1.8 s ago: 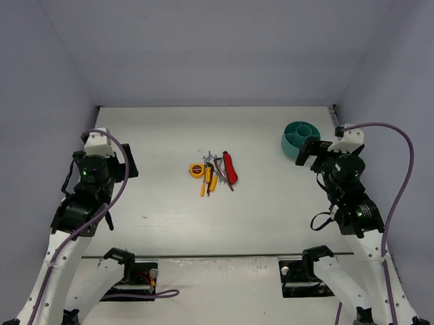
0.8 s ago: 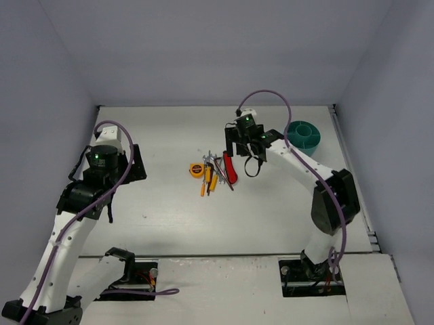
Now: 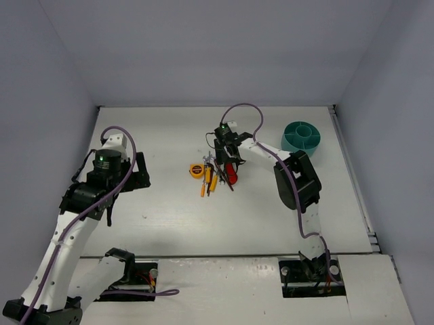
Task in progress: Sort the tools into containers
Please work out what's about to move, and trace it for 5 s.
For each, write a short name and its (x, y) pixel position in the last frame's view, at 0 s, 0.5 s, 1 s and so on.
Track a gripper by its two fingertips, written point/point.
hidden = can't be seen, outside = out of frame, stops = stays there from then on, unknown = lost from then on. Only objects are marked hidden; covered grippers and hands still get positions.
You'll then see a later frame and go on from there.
red utility knife: (230, 168) (230, 168) (235, 159) (256, 145) (301, 122) (308, 117) (305, 117) (303, 119) (303, 124) (304, 126) (304, 129)
robot's left gripper: (121, 180)/(148, 175) (123, 183)/(149, 178) (123, 185)/(150, 180) (122, 185)/(149, 180) (120, 184)/(147, 179) (120, 184)/(147, 179) (118, 185)/(145, 180) stops
robot's right gripper: (223, 162)/(237, 160) (224, 161)/(234, 159) (226, 158)/(233, 157) (249, 112)/(258, 110) (311, 98)/(320, 99) (314, 94)/(322, 95) (304, 99)/(312, 100) (302, 101)/(310, 102) (300, 109)/(308, 109) (301, 111)/(309, 112) (302, 114)/(310, 115)

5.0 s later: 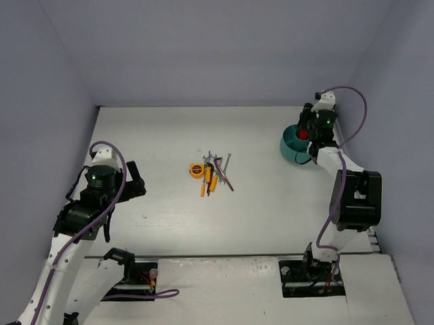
large brown hex key: (224, 173) (224, 173) (224, 173) (224, 173) (224, 173) (224, 173) (225, 173) (240, 156) (265, 140) (285, 127) (287, 123)
yellow-handled screwdriver: (216, 175) (216, 175) (216, 175) (216, 175) (216, 175) (216, 175) (218, 175) (228, 183) (233, 187) stops
large silver wrench: (217, 169) (217, 169) (217, 169) (217, 169) (217, 169) (217, 169) (218, 169) (220, 158) (221, 153) stops
robot's left gripper: (116, 187)/(142, 181) (116, 187)/(142, 181) (118, 185)/(144, 179) (126, 183)/(152, 177) (124, 188)/(150, 183) (124, 190)/(150, 185) stops
robot's right gripper: (302, 114)/(310, 115) (300, 119)/(310, 120) (276, 111)/(290, 111) (219, 158)/(226, 156) (212, 162)/(218, 160) (214, 163)/(219, 162) (216, 161)/(219, 161) (235, 120)/(238, 119) (249, 131)/(251, 129) (276, 106)/(279, 105) (286, 99)/(289, 99)

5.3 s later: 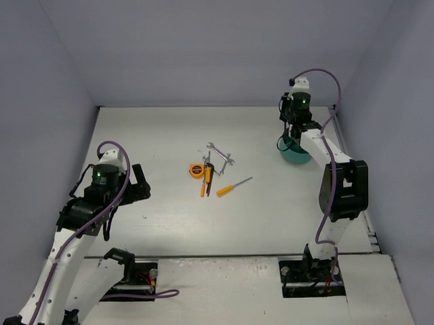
medium brown hex key: (211, 179) (211, 179) (211, 179) (211, 179) (211, 179) (211, 179) (214, 180) (218, 181) stops
robot's left gripper: (123, 192)/(149, 186) (123, 194)/(149, 188) (123, 195)/(148, 189) (123, 195)/(149, 190) (131, 192)/(156, 186) (134, 192)/(159, 188) (137, 193)/(162, 190) (143, 194)/(168, 193) stops
robot's right gripper: (284, 108)/(287, 108) (285, 121)/(288, 122) (286, 122)/(291, 123) (279, 121)/(287, 121) (230, 147)/(235, 146) (211, 162)/(215, 160) (214, 167)/(218, 165) (219, 170)/(224, 168) (227, 162)/(234, 161) (220, 177)/(227, 178) (219, 181)/(225, 182)

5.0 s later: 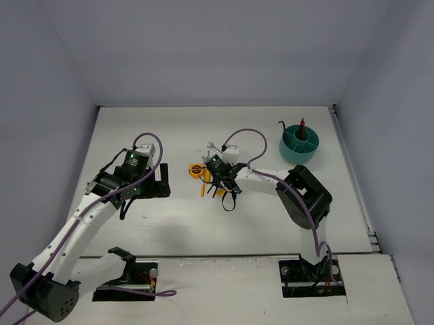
medium brown hex key: (219, 182) (221, 182) (222, 182) (228, 178) (249, 147) (271, 127) (280, 126) (284, 130) (286, 133) hidden (286, 132)
robot's right gripper: (219, 181)/(224, 182) (222, 179)/(226, 180) (224, 173)/(227, 174) (227, 171)/(229, 171) (242, 133)/(244, 133) (280, 111)/(282, 110) (277, 117)/(279, 116) (282, 120)/(284, 119) (281, 126)/(287, 124) (272, 119)/(282, 117) (232, 153)/(241, 153)

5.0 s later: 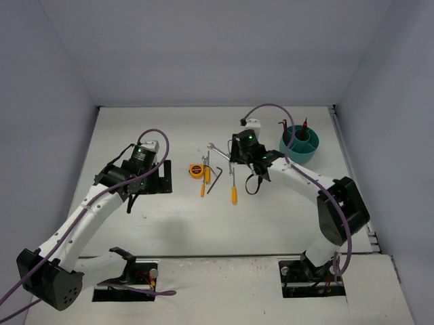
thin brown hex key: (216, 179) (216, 179) (216, 179) (219, 181) (231, 187) (231, 188) (231, 189) (229, 188) (229, 188) (228, 188) (236, 170)
robot's right gripper: (232, 153)/(241, 153) (217, 170)/(225, 171) (217, 170)/(223, 171) (222, 171)/(224, 171) (225, 178)/(226, 177) (225, 180)/(229, 178) (221, 181)/(225, 178) (219, 180)/(223, 177) (220, 182)/(223, 180) (221, 182)/(223, 181) (228, 157)/(229, 157)

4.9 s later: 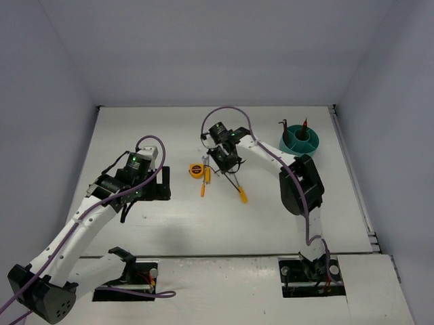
thin brown hex key: (229, 179) (272, 124) (287, 121) (285, 133) (285, 133) hidden (285, 133) stops
yellow-handled screwdriver: (239, 187) (239, 187) (239, 187) (239, 187) (239, 187) (239, 187) (239, 187) (238, 187) (254, 175) (307, 138) (321, 124)
robot's right gripper: (223, 173)/(224, 172) (281, 108)/(283, 108) (285, 110)/(286, 110) (283, 126)/(285, 125) (281, 128)/(288, 126) (260, 138)/(271, 138) (238, 184)/(247, 182) (231, 183)/(237, 182) (239, 181)/(240, 180) (305, 123)/(307, 124) (324, 114)/(326, 114)

